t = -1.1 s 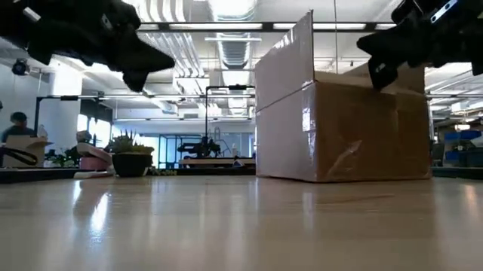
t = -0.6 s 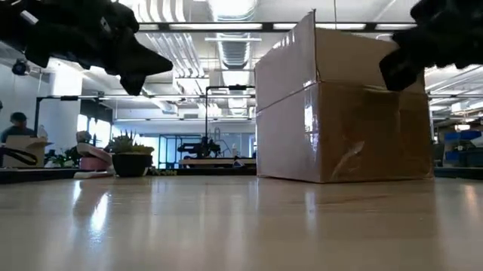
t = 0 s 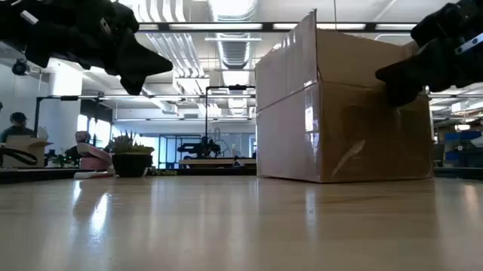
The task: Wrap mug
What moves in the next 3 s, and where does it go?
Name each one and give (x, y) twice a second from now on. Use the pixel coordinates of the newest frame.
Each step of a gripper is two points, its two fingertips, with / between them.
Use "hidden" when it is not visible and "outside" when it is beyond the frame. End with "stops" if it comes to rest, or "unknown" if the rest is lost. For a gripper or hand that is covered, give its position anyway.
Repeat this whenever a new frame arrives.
left gripper: (172, 66)/(135, 94) (159, 64)/(126, 99) (138, 71)/(107, 109) (128, 81)/(98, 115) (127, 87)/(96, 116) (127, 102)/(94, 124) (127, 114)/(92, 132)
right gripper: (376, 74)/(392, 105) (384, 71)/(401, 107) stops

